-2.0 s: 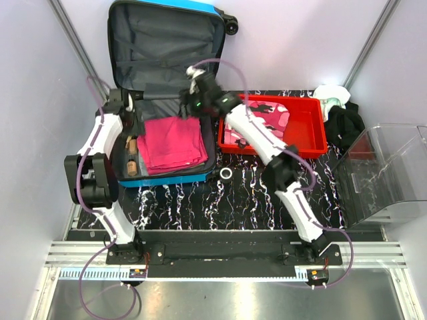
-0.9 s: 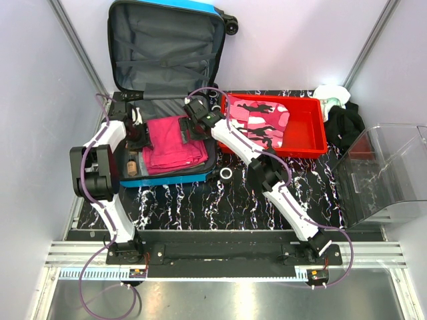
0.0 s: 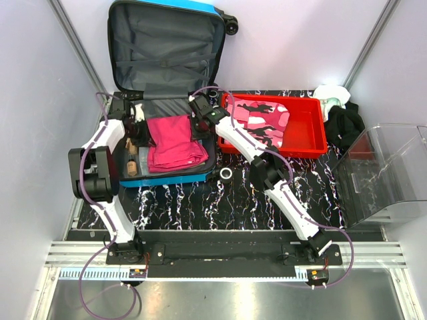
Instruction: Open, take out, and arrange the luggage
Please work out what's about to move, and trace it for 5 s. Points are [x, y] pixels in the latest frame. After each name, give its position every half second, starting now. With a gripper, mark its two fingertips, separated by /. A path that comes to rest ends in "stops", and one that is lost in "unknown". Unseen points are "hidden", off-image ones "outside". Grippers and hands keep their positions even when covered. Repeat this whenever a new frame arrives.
folded bright pink garment: [175, 143] [186, 128] [197, 113] [220, 109] [258, 119] stops
robot's left gripper: [154, 146]/[155, 146] [157, 133]/[158, 133] [163, 119]/[164, 118] [217, 104]/[218, 104] [234, 118]/[235, 118] [225, 116]/[237, 120] [203, 99]/[217, 103] [152, 122]/[167, 123] [135, 147]/[150, 145] [134, 151]/[146, 148] [141, 151]/[152, 148]
robot's right gripper: [192, 140]/[192, 140] [190, 126]/[190, 126] [195, 111]/[195, 111] [253, 97]/[253, 97] [277, 114]/[277, 114] [275, 112]/[290, 114] [259, 108]/[263, 108] [234, 120]/[234, 120] [215, 111]/[225, 110] [185, 146]/[196, 143] [183, 145]/[192, 144]

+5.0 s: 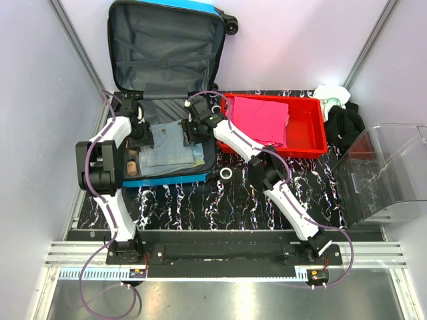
robot's right gripper: [183, 145]/[193, 143] [183, 145]/[184, 145] [182, 144]/[185, 144] [178, 143]/[185, 142] [176, 144]/[185, 141] [176, 143]/[183, 141] [172, 140]/[182, 136] [176, 137]/[184, 134] [178, 143]/[186, 141] stops

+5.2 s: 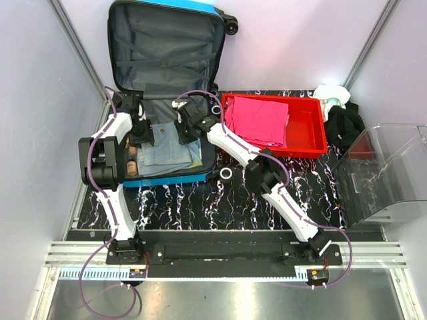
folded denim garment: [165, 149] [164, 149] [164, 149] [163, 149] [163, 148] [166, 147] [170, 146] [173, 145] [172, 144] [172, 137] [181, 129]
robot's left gripper: [142, 148]/[153, 146] [142, 148]/[153, 146] [142, 148]/[153, 146] [142, 148]/[153, 146] [141, 143]/[152, 141] [141, 142]/[153, 139] [151, 145]/[163, 142] [160, 143]/[161, 143] [157, 138]/[158, 138] [153, 127]/[153, 127] [165, 120]/[165, 120]
robot's right gripper: [179, 143]/[182, 141] [175, 143]/[181, 140] [174, 143]/[178, 141] [179, 143]/[179, 143] [179, 138]/[179, 138] [180, 126]/[180, 126] [185, 128]/[185, 128] [187, 128]/[187, 128] [187, 128]/[187, 128] [185, 123]/[185, 123] [189, 113]/[189, 113]

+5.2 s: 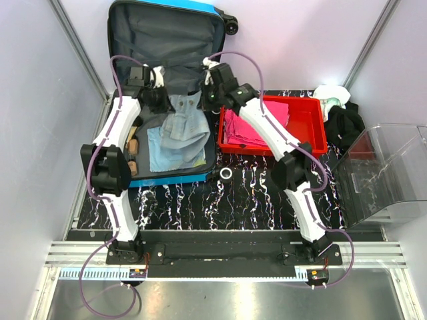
folded denim garment: [185, 125] [218, 122] [246, 124] [252, 123] [256, 121] stops
robot's left gripper: [173, 111]/[174, 111] [213, 108]/[213, 108] [239, 113]/[240, 113] [242, 106]/[242, 106] [236, 112]/[241, 113] [214, 108]/[226, 109] [152, 126]/[164, 125] [144, 150]/[156, 147] [148, 151]/[157, 149] [151, 151]/[158, 149] [157, 148]/[157, 148]
robot's right gripper: [197, 107]/[197, 107] [240, 109]/[240, 109] [271, 119]/[271, 119] [282, 112]/[282, 112] [280, 117]/[286, 118] [273, 106]/[277, 106] [238, 106]/[240, 106] [219, 101]/[231, 100] [189, 141]/[203, 137] [189, 147]/[202, 143] [194, 144]/[196, 144]

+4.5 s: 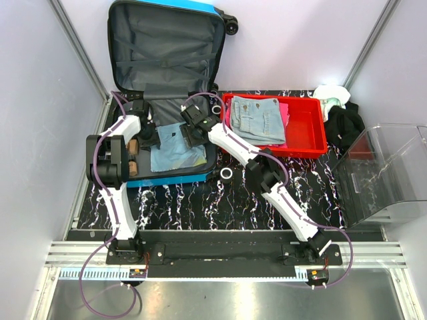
light blue T-shirt: [177, 145] [177, 145] [175, 133] [197, 110] [244, 114] [254, 117] stops
robot's left gripper: [151, 151]/[158, 149] [157, 148]/[157, 148] [155, 135]/[155, 135] [168, 110]/[168, 110] [222, 110]/[222, 110] [233, 114]/[233, 114] [225, 111]/[233, 112] [221, 110]/[229, 111] [214, 109]/[224, 111] [199, 105]/[209, 105] [197, 107]/[207, 107]
robot's right gripper: [189, 147]/[202, 142] [193, 145]/[196, 144] [192, 134]/[192, 134] [209, 101]/[209, 101] [263, 105]/[263, 105] [276, 115]/[277, 115] [285, 101]/[296, 102] [276, 102]/[277, 102] [279, 98]/[296, 98] [347, 89]/[375, 95] [377, 91]/[394, 111]

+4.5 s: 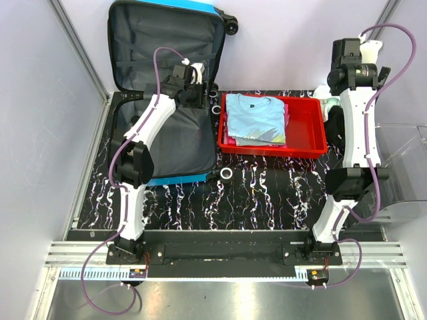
clear plastic organizer box: [386, 173] [386, 173] [386, 173] [385, 173] [382, 173] [375, 172] [349, 166] [317, 160] [285, 154] [277, 151] [275, 149]
robot's left gripper: [198, 105]/[208, 106] [197, 106]/[207, 107] [197, 108]/[207, 108] [197, 108]/[207, 108] [198, 106]/[207, 106] [197, 106]/[206, 106] [193, 107]/[203, 106] [190, 105]/[199, 105] [180, 102]/[190, 102] [155, 113]/[167, 112] [131, 134]/[144, 135]
robot's right gripper: [347, 91]/[375, 99] [382, 90]/[396, 111] [404, 99]/[405, 120] [398, 115]/[398, 127] [390, 125]/[390, 125] [365, 127]/[365, 128] [318, 121]/[319, 121] [272, 123]/[272, 123] [245, 118]/[246, 118] [221, 117]/[238, 119] [213, 130]/[235, 122]

